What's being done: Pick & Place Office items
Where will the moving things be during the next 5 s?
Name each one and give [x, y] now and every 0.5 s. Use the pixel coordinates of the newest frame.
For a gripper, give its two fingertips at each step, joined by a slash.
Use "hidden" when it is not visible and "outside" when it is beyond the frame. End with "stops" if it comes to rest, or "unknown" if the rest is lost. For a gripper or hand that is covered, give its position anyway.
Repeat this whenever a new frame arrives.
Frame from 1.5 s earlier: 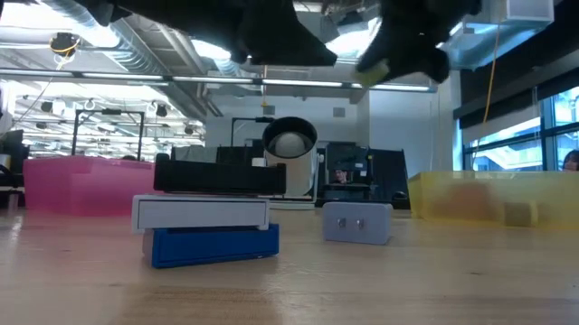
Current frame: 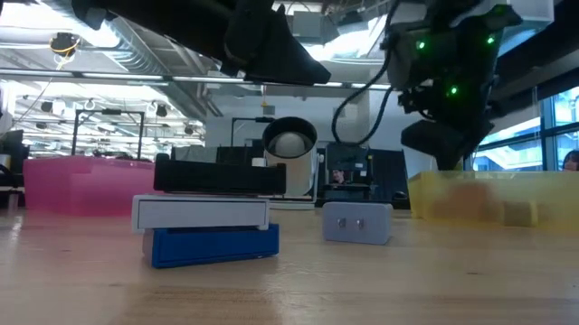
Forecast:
small yellow block: [450, 175] [446, 187] [443, 199] [441, 206] stops
white power adapter: [357, 223] [357, 223] [357, 223] [357, 223] [357, 223] [357, 223] [357, 223] [357, 223] [356, 223] [355, 221] [362, 194]
robot's left gripper: [315, 81]/[328, 80] [314, 82]/[328, 82] [313, 86]/[325, 87] [309, 93]/[321, 93] [275, 71]/[290, 75] [264, 60]/[276, 64] [265, 60]/[276, 65] [265, 61]/[277, 66] [262, 76]/[273, 83] [261, 79]/[271, 87] [260, 81]/[270, 89]
robot's right gripper: [444, 173]/[455, 165] [438, 183]/[448, 174] [454, 188]/[466, 171] [427, 143]/[440, 138] [386, 136]/[395, 150] [396, 187]/[365, 180] [388, 180]/[343, 172] [384, 180]/[330, 175] [388, 238]/[327, 225] [376, 241]/[335, 233] [358, 221]/[342, 222]

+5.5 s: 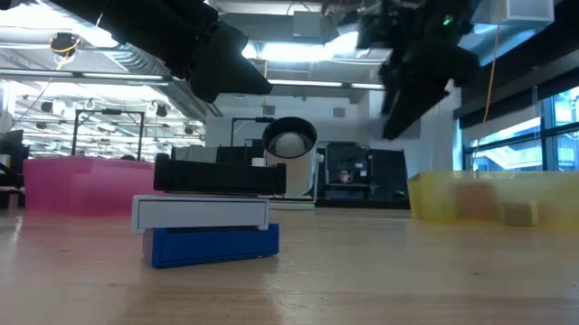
white power adapter: [390, 127] [445, 84] [456, 121] [467, 158] [476, 189] hidden hidden hidden hidden hidden hidden
robot's left gripper: [260, 80]/[270, 89] [261, 81]/[271, 89] [264, 84]/[274, 91] [269, 91]/[280, 97] [273, 93]/[283, 99] [273, 94]/[284, 98] [273, 104]/[292, 103] [188, 189]/[214, 186] [191, 184]/[217, 182] [208, 175]/[237, 169] [183, 188]/[213, 183]
robot's right gripper: [386, 141]/[378, 137] [435, 97]/[440, 92] [480, 150]/[493, 138] [485, 178]/[501, 168] [471, 186]/[490, 179] [460, 182]/[484, 174] [419, 138]/[444, 136] [408, 119]/[432, 121] [414, 123]/[435, 125] [432, 130]/[450, 138] [434, 130]/[451, 139]

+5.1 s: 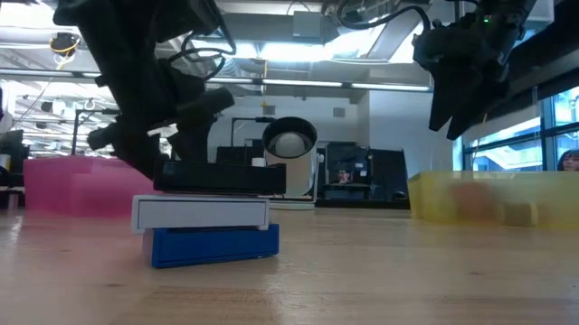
robot's left gripper: [175, 190]/[207, 185] [161, 194]/[194, 194] [158, 200]/[192, 199] [177, 170]/[210, 169] [210, 178]/[243, 175] [151, 213]/[201, 205] [125, 188]/[176, 187] [140, 199]/[184, 204] [151, 208]/[192, 216] [157, 210]/[196, 215] [170, 212]/[193, 214]
robot's right gripper: [434, 130]/[451, 139] [430, 128]/[448, 138] [427, 127]/[445, 137] [426, 126]/[445, 137] [425, 126]/[444, 137] [425, 125]/[443, 137] [422, 124]/[441, 136] [422, 124]/[440, 136] stops

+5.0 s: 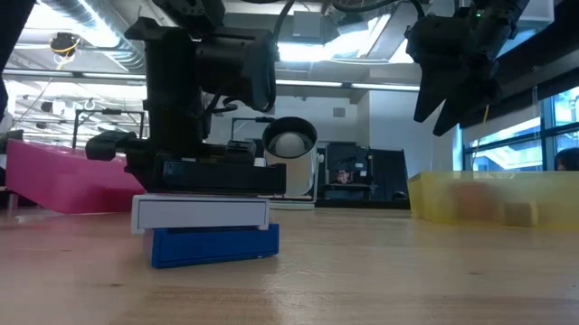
small red block: hidden [196, 146] [170, 138] [144, 129] [130, 149] [129, 164] hidden hidden hidden hidden hidden
robot's left gripper: [170, 212]/[193, 214] [188, 149]/[210, 151] [164, 115]/[186, 119] [137, 126]/[157, 134] [120, 145]/[141, 153] [117, 168]/[140, 173] [123, 175]/[150, 179] [132, 168]/[168, 173] [186, 117]/[227, 115] [225, 97]/[269, 68] [224, 83]/[240, 44]

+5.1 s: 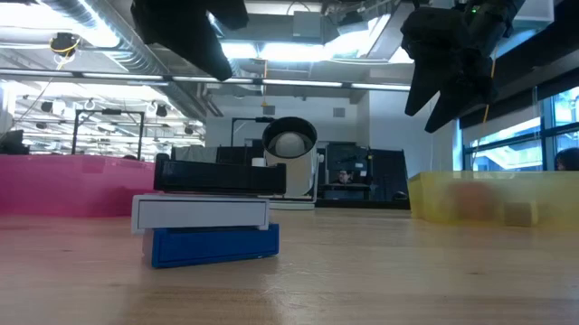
flat black box: [220, 177] [220, 177] [220, 177] [220, 177] [220, 177] [220, 177] [220, 177] [220, 177] [223, 177] [233, 129] [242, 58]
robot's left gripper: [229, 78]/[242, 33] [220, 82]/[247, 27] [187, 131]/[207, 83] [196, 181]/[216, 159] [198, 183]/[216, 164] [193, 196]/[206, 186] [193, 196]/[206, 186] [193, 196]/[206, 187] [201, 192]/[212, 186] [211, 171]/[217, 165] [224, 70]/[237, 47]

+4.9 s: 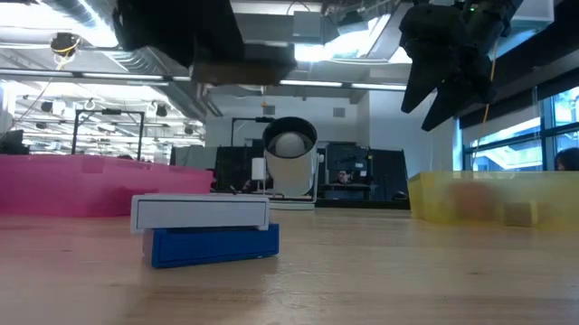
flat black box: [243, 64] [236, 34] [203, 64] [170, 90] [141, 136] hidden hidden hidden hidden hidden hidden
robot's left gripper: [227, 82]/[238, 61] [221, 51]/[231, 32] [193, 66]/[202, 67] [158, 86]/[172, 93] [130, 139]/[148, 143] [113, 174]/[132, 176] [115, 176]/[140, 176] [132, 158]/[165, 152] [184, 122]/[211, 77] [211, 150]/[187, 91] [190, 191]/[147, 174]

